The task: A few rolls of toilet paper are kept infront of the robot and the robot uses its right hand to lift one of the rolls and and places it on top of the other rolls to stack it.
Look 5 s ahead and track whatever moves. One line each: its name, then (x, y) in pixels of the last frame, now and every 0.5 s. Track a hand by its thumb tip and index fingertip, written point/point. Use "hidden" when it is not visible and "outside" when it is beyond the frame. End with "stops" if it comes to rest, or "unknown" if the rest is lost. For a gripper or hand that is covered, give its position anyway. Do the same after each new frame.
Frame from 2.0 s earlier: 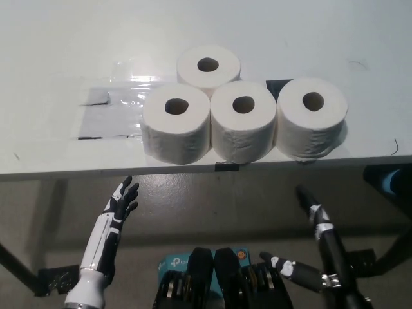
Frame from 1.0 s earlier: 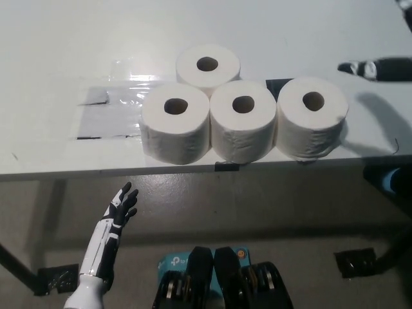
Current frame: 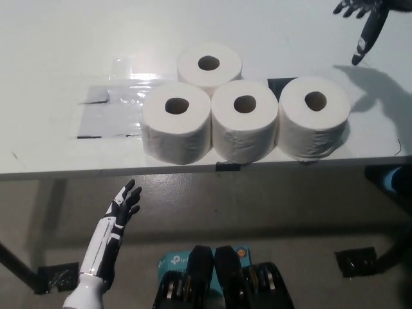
left robot hand: (125, 204)/(133, 181) (126, 203)/(135, 180) (127, 203)/(136, 179) (127, 202)/(136, 178) (127, 202)/(136, 178) (128, 202)/(138, 178) (128, 201)/(137, 177) (128, 200)/(137, 176) (128, 198)/(137, 174) stops
right robot hand: (355, 63)/(335, 12) (341, 67)/(316, 19) (323, 80)/(297, 33) (319, 93)/(294, 48) (318, 93)/(295, 47) (312, 91)/(292, 42) (313, 93)/(294, 44) (316, 95)/(295, 49) (316, 105)/(292, 61) (311, 115)/(279, 84) (310, 113)/(284, 83)

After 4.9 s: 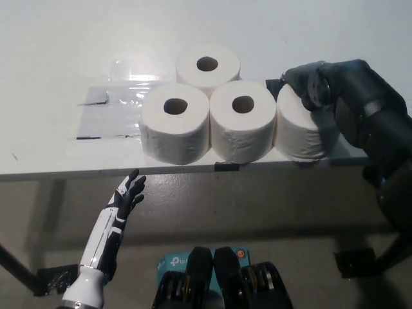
white toilet paper roll: (310, 118) (313, 103) (317, 89) (310, 44) hidden (259, 2) (219, 34) (208, 73) (203, 65) (205, 58) (211, 55)
left robot hand: (127, 194)/(136, 171) (126, 195)/(135, 171) (125, 197)/(134, 172) (123, 200)/(132, 176) stops
right robot hand: (308, 116)/(281, 87) (314, 102)/(296, 70) (319, 91)/(312, 53) (315, 50)/(319, 10) outside outside (222, 44)/(205, 0) (216, 72)/(187, 32) (212, 65)/(186, 28) (213, 58)/(182, 17) (224, 51)/(202, 13)

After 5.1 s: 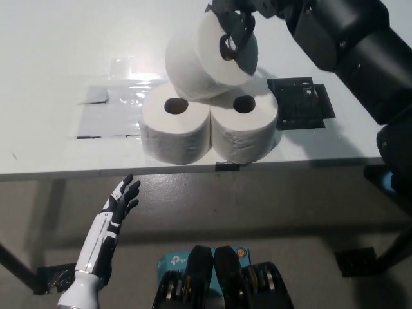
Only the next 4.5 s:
white toilet paper roll: (212, 55) (214, 56) (194, 54) (181, 53) (185, 55) stops
left robot hand: (122, 200)/(131, 175) (121, 199)/(130, 175) (121, 199)/(130, 174) (122, 199)/(131, 174) (124, 199)/(133, 175) (123, 201)/(132, 176) (123, 204)/(132, 180) (121, 215)/(130, 191) (120, 227)/(128, 203) (120, 228)/(127, 204)
right robot hand: (227, 50)/(207, 13) (229, 52)/(209, 14) (228, 38)/(209, 6) (225, 24)/(209, 0) (232, 21)/(219, 0) (274, 51)/(265, 9) (310, 161)/(307, 72) (299, 260)/(318, 177) (292, 281)/(320, 218) (299, 279)/(333, 221)

